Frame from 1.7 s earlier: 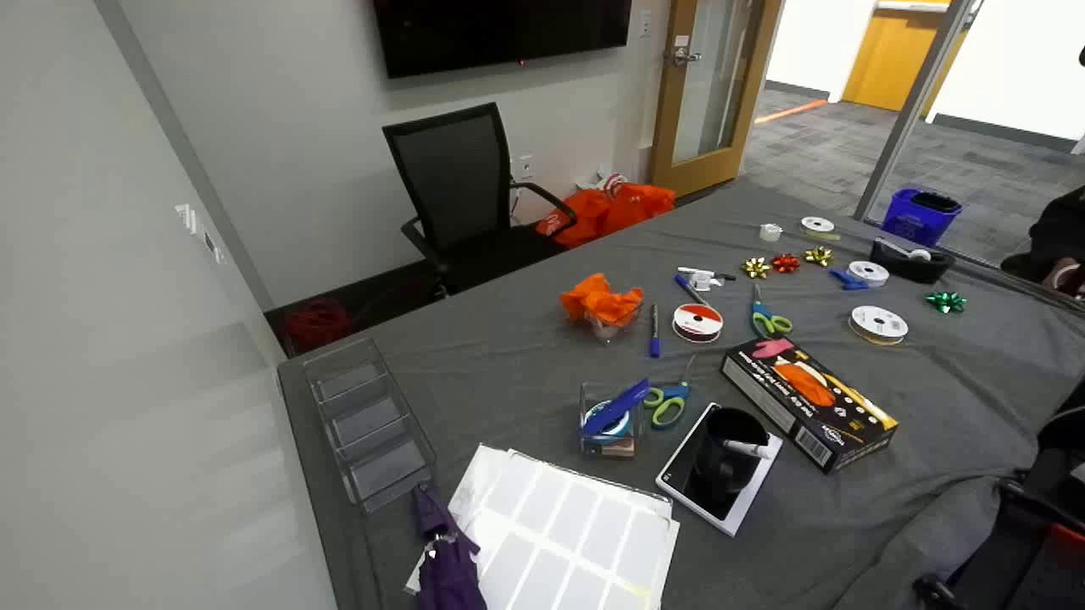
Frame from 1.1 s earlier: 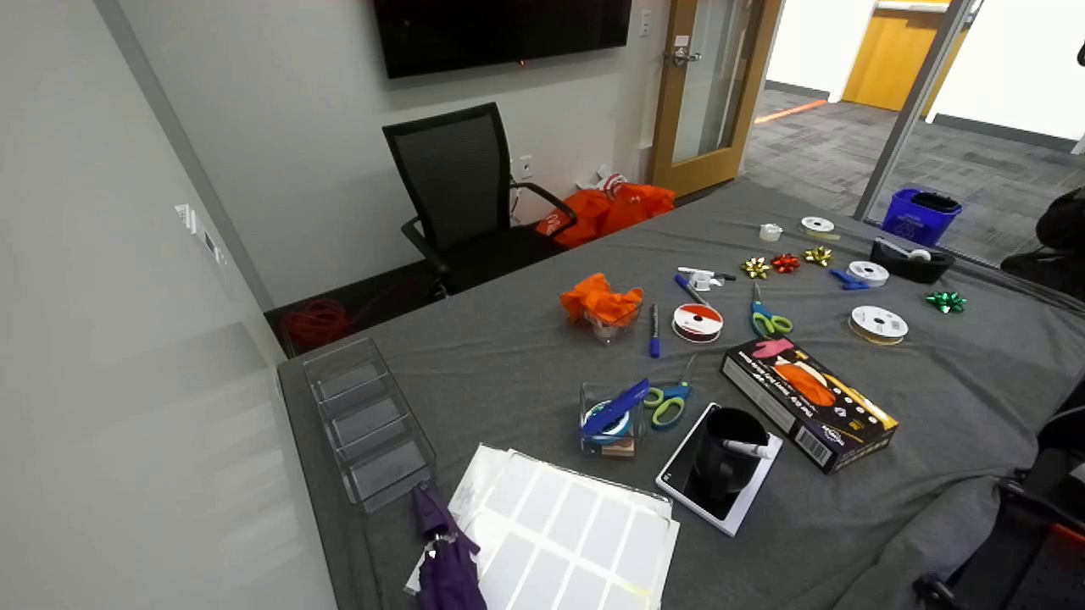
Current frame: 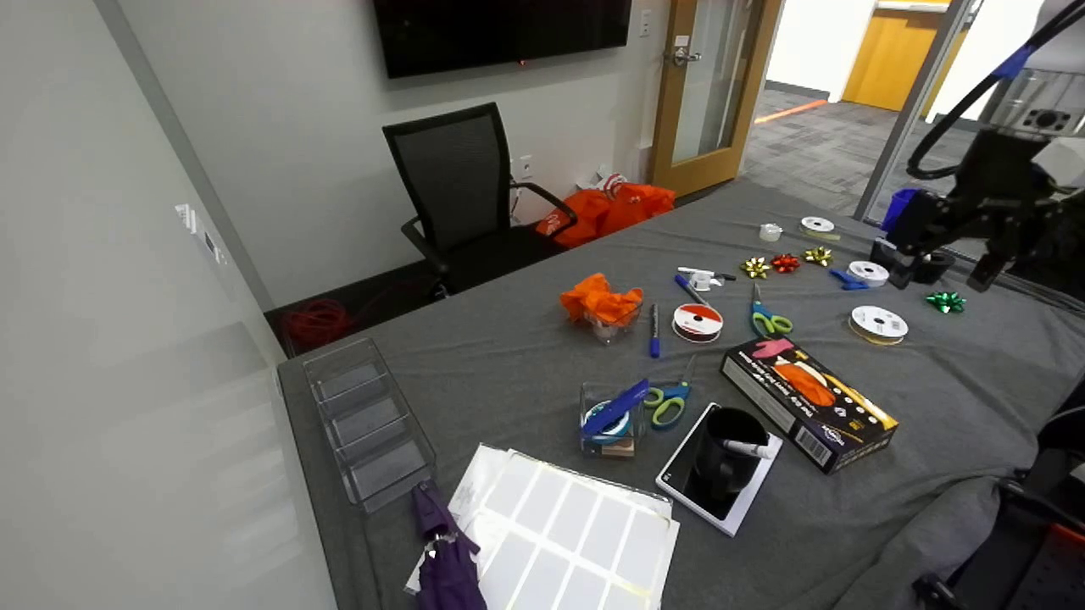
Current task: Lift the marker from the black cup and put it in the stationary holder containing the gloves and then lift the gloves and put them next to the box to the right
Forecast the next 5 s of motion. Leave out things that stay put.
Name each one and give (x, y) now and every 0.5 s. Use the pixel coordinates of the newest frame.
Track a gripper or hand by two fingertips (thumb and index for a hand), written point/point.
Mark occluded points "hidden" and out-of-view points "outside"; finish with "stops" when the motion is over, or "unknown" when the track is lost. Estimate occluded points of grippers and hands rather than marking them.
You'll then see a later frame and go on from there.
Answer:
white marker with purple cap: (739, 447) (739, 447) (739, 447) (739, 447) (739, 447) (739, 447) (739, 447) (739, 447) (736, 441) (757, 447) (782, 452)
gripper: (971, 282)/(900, 280) (934, 295)/(861, 290) (913, 323)/(838, 316) (828, 382)/(758, 373) (806, 420)/(739, 416) (800, 435)/(737, 436) (789, 443)/(728, 446) (778, 450)/(732, 453) (759, 452)/(744, 453) (762, 455)/(751, 456) (809, 461)/(797, 461)

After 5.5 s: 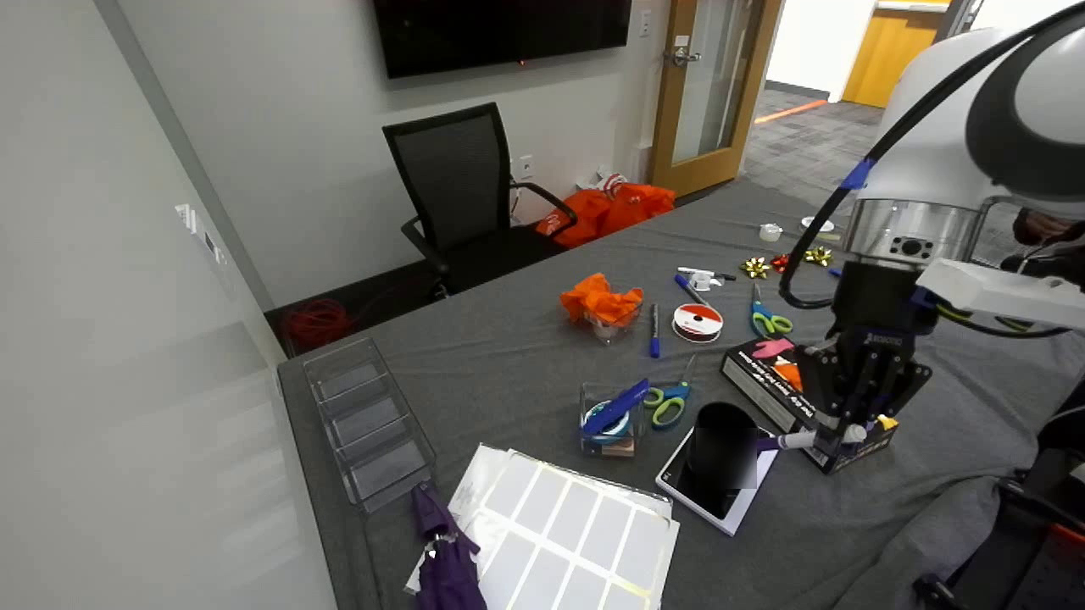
white marker with purple cap: (810, 439) (759, 355) (681, 269) (648, 248) (632, 250) (617, 253) (616, 254) (610, 279) (604, 307) (602, 318) (602, 319)
human hand: (1027, 212)/(1015, 225) (962, 196)/(949, 206) (938, 188)/(923, 198) (933, 198)/(919, 208) (934, 214)/(920, 224) (940, 227)/(928, 237) (1024, 202)/(1008, 212) (1017, 207)/(1001, 218) (995, 217)/(980, 229) (995, 215)/(980, 229) (1008, 205)/(993, 218)
gripper: (839, 447)/(826, 446) (790, 365)/(776, 360) (688, 265)/(676, 258) (642, 225)/(633, 218) (624, 230)/(618, 223) (615, 256)/(609, 249) (614, 254)/(608, 248) (609, 285)/(603, 279) (602, 306)/(596, 301) (600, 312)/(589, 302) (606, 309)/(580, 285)

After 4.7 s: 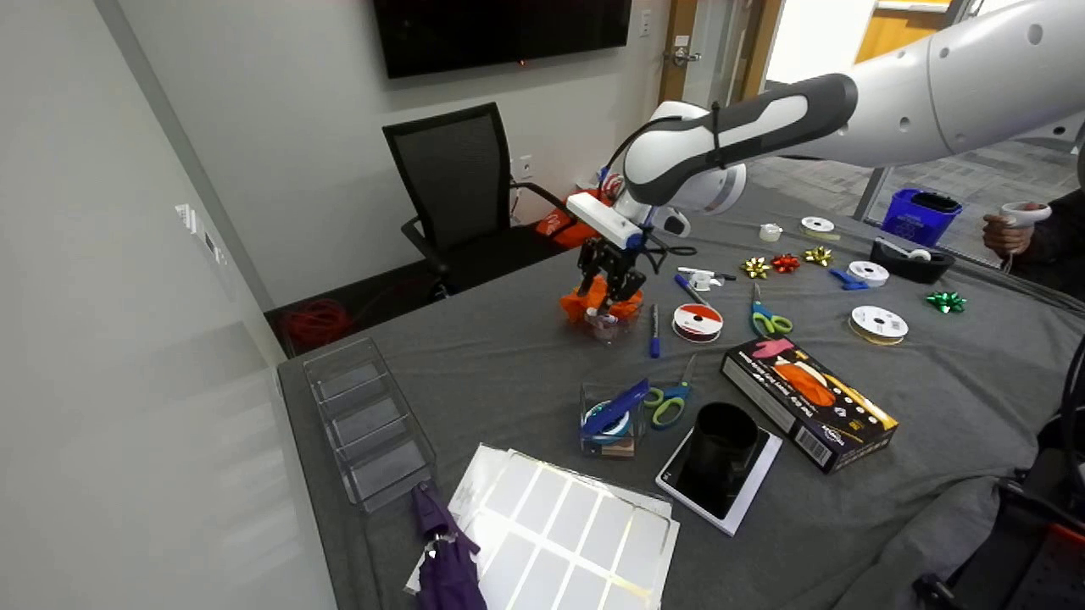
orange gloves: (600, 302) (600, 302) (600, 302) (600, 302) (600, 302) (600, 303) (600, 303) (599, 302) (587, 278) (582, 256) (616, 250)
human hand: (1002, 212)/(987, 225) (1010, 201)/(997, 213) (980, 219)/(966, 230) (971, 228)/(958, 238) (963, 236)/(951, 244) outside outside outside outside outside outside
gripper: (602, 312)/(584, 295) (606, 300)/(577, 271) (612, 278)/(582, 250) (605, 290)/(577, 262) (603, 300)/(577, 272) (602, 300)/(587, 284) (596, 293)/(594, 292) (593, 288)/(592, 287) (581, 250)/(581, 249) (579, 223)/(579, 222) (613, 212)/(613, 211)

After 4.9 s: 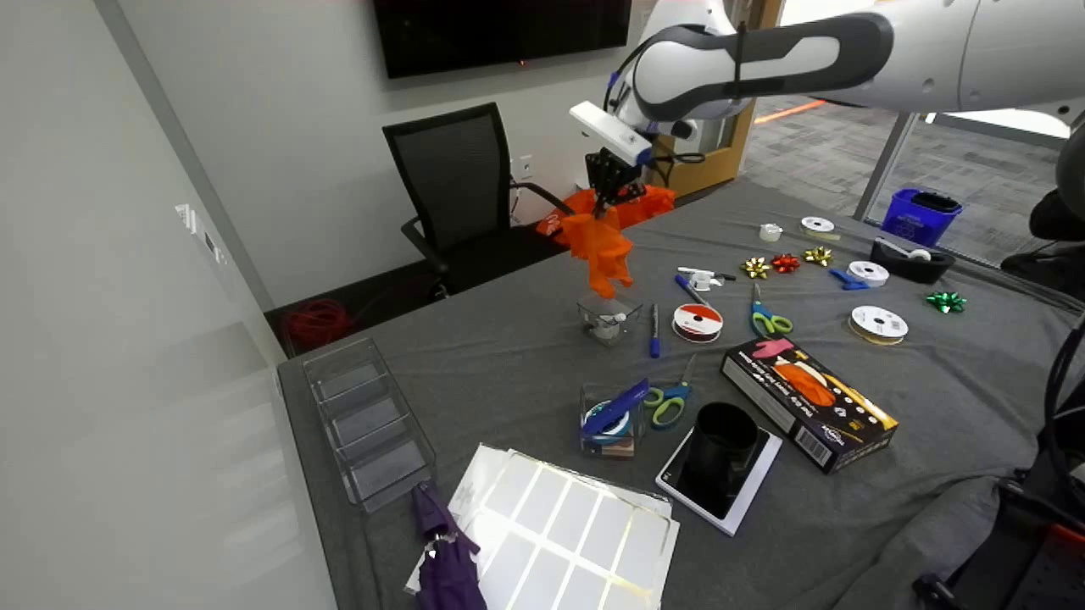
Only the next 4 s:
orange gloves: (598, 249) (664, 252) (728, 272) (793, 294) (858, 315) (876, 342) (885, 361) (863, 373) (863, 373)
gripper: (599, 215)/(599, 214) (664, 218)/(663, 217) (732, 239)/(731, 239) (817, 265)/(816, 265) (867, 285)/(867, 286) (886, 314)/(885, 315) (896, 329)/(895, 330) (895, 323)/(878, 337) (879, 324)/(842, 342)

